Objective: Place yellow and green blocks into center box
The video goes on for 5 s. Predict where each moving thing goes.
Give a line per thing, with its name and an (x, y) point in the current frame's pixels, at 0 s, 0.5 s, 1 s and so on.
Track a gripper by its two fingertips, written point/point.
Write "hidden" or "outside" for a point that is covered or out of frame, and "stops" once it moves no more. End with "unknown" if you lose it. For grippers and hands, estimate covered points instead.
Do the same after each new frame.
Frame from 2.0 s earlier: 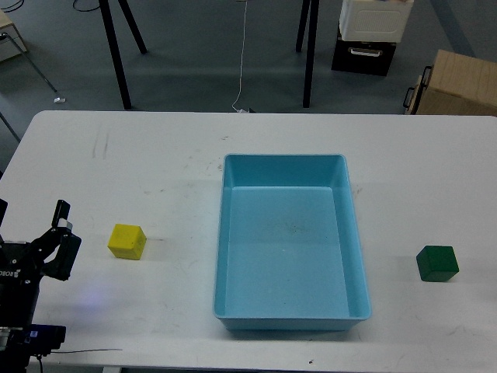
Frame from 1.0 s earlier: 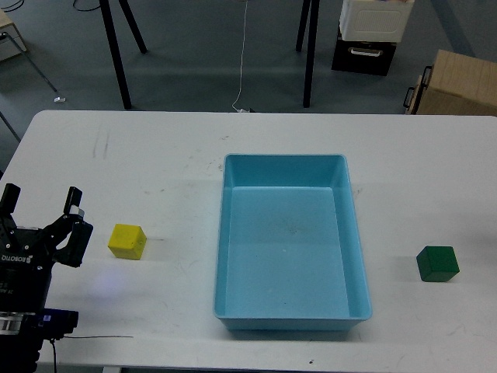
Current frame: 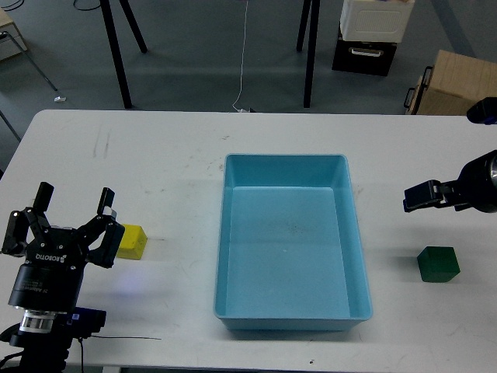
green block: (437, 263) (437, 263) (439, 263) (419, 245) (295, 211) (277, 240) (274, 251) stops
robot's left gripper: (56, 186)/(112, 193) (64, 189)/(119, 196) (65, 194)/(120, 201) (69, 197)/(122, 204) (73, 196)/(127, 205) (73, 197)/(127, 205) (75, 198)/(128, 206) (76, 196)/(129, 205) (74, 191)/(128, 200) (60, 177)/(116, 187) (44, 159)/(105, 171)
robot's right gripper: (410, 213)/(456, 213) (421, 247)/(468, 245) (420, 267)/(453, 266) (429, 260)/(429, 260) (305, 197)/(305, 197) (257, 253)/(288, 233) (249, 215)/(291, 201) outside/(290, 38) outside outside outside

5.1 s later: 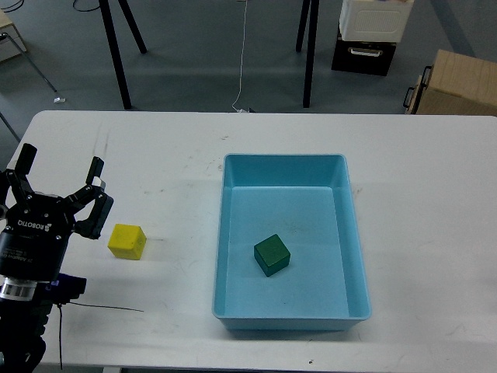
yellow block: (127, 242) (127, 242) (127, 242) (127, 242) (127, 242) (127, 242) (127, 242) (127, 239) (188, 213) (274, 214) (271, 224)
robot's left gripper: (37, 147)/(100, 161) outside/(7, 57) outside/(149, 51) (258, 154)/(218, 192) (165, 205)/(117, 198) (144, 233)/(99, 232) (145, 238)/(101, 235) (123, 240)/(123, 240) (209, 166)/(209, 166) (270, 207)/(269, 207) (262, 230)/(258, 228)

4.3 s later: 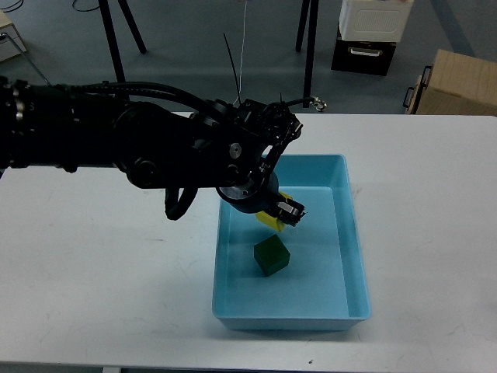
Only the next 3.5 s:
yellow block: (275, 211) (272, 221) (269, 230) (267, 237) stops
robot's left gripper: (272, 208)/(272, 208) (262, 232)/(260, 232) (284, 239)/(242, 222) (318, 224)/(273, 209) outside/(343, 27) outside outside/(61, 152) (13, 215)/(75, 217)
robot's right gripper: outside outside outside outside outside outside outside/(473, 197) outside/(490, 209)

